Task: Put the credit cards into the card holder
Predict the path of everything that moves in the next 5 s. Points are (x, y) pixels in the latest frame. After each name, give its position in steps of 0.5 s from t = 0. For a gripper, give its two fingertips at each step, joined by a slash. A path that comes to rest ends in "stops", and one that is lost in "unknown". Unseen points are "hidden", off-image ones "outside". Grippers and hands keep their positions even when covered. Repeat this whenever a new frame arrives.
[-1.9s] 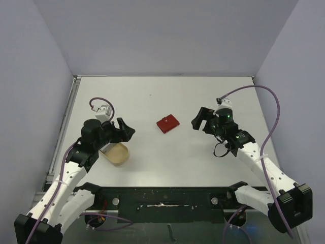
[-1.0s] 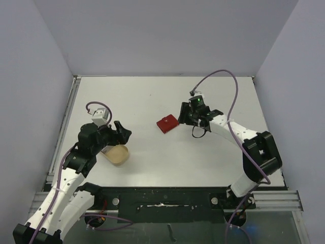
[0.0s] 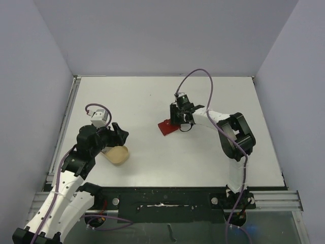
red card holder: (169, 127) (165, 147) (163, 153) (162, 154) (167, 149) (168, 141) (164, 130) (159, 130) stops
robot's left gripper: (117, 132)/(127, 132) (119, 133)/(128, 133) (118, 132)/(127, 132) (113, 130)/(122, 130) (111, 129)/(120, 129) (125, 133)/(130, 132) (138, 136)/(143, 136) (145, 133)/(149, 134) (148, 134)/(150, 135) (148, 134)/(148, 134) (147, 133)/(147, 133)
robot's right gripper: (171, 122)/(177, 122) (168, 142)/(174, 142) (165, 147)/(173, 144) (156, 151)/(161, 146) (161, 148)/(162, 147) (170, 140)/(170, 140) (165, 126)/(165, 126) (161, 126)/(161, 126) (158, 126)/(158, 126) (158, 125)/(158, 125) (161, 129)/(167, 126)

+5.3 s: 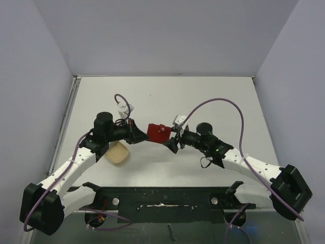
red card holder: (159, 133) (157, 134) (156, 135) (155, 139) (156, 139) (156, 140) (163, 144) (166, 152) (164, 145) (164, 135) (165, 136)
robot's left gripper: (149, 137)/(149, 137) (148, 140)/(148, 140) (147, 143)/(147, 143) (146, 144)/(146, 144) (147, 145)/(147, 145) (147, 145)/(147, 145) (143, 137)/(147, 140) (134, 130)/(141, 132) (138, 134)/(144, 136) (144, 136)/(151, 138) (152, 129)/(159, 129)
robot's right gripper: (162, 141)/(169, 130) (160, 140)/(165, 127) (157, 136)/(163, 122) (161, 131)/(167, 118) (158, 137)/(163, 125) (162, 130)/(162, 130) (167, 133)/(167, 133) (166, 144)/(166, 144) (179, 132)/(179, 132) (185, 132)/(185, 132) (186, 137)/(186, 137)

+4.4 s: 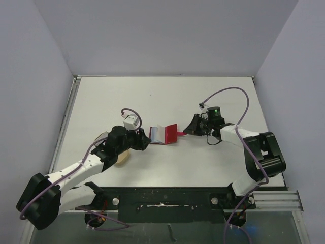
robot's left gripper: (145, 137)/(151, 139) (151, 128)/(158, 129) (153, 130)/(161, 130) (154, 132)/(162, 132) (155, 134)/(163, 134) (161, 135)/(166, 134) (166, 133)/(169, 133) (166, 134)/(168, 134) (163, 136)/(165, 135) (153, 130)/(157, 129) (124, 121)/(132, 123)
robot's right gripper: (184, 132)/(184, 132) (186, 137)/(186, 137) (186, 137)/(186, 137) (186, 137)/(186, 137) (186, 137)/(186, 137) (186, 137)/(186, 137) (186, 136)/(186, 137) (188, 132)/(191, 133) (174, 130)/(177, 130) (167, 132)/(172, 133) (165, 134)/(171, 134)

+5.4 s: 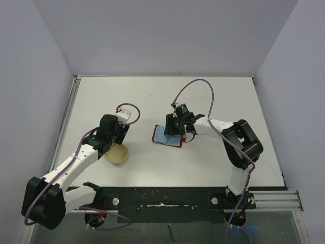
silver credit card: hidden hidden hidden hidden hidden hidden hidden (141, 126) (157, 130) (161, 134) (162, 136)
robot's left gripper: (112, 130)/(121, 134) (107, 136)/(116, 141) (105, 138)/(112, 143) (106, 138)/(110, 141) (109, 140)/(110, 141) (112, 139)/(112, 139) (115, 130)/(115, 130) (139, 121)/(139, 121) (157, 124)/(157, 124) (163, 128)/(163, 128) (163, 129)/(163, 129)
robot's right gripper: (165, 134)/(171, 134) (165, 134)/(171, 134) (165, 134)/(171, 134) (165, 134)/(171, 134) (165, 134)/(171, 134) (165, 134)/(171, 134) (165, 135)/(171, 135) (170, 130)/(175, 130) (178, 133)/(182, 133) (180, 136)/(182, 136) (175, 136)/(177, 135)

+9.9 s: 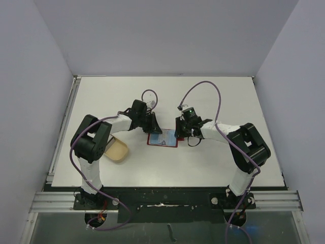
silver credit card: (163, 137) (163, 138) (162, 138) (165, 139) (167, 139) (167, 140) (168, 141) stops
robot's left gripper: (162, 133)/(162, 133) (160, 132)/(164, 131) (159, 132)/(161, 132) (163, 134)/(165, 133) (165, 134)/(167, 134) (162, 134)/(166, 133) (167, 139)/(170, 139) (169, 139)/(172, 139) (159, 132)/(166, 133) (125, 129)/(134, 133) (111, 132)/(120, 137)
robot's right gripper: (175, 135)/(177, 135) (177, 136)/(179, 136) (176, 136)/(178, 136) (176, 137)/(178, 137) (176, 137)/(178, 137) (177, 139)/(180, 139) (177, 142)/(180, 142) (177, 141)/(180, 141) (178, 139)/(182, 138) (178, 136)/(182, 136) (178, 136)/(182, 136)

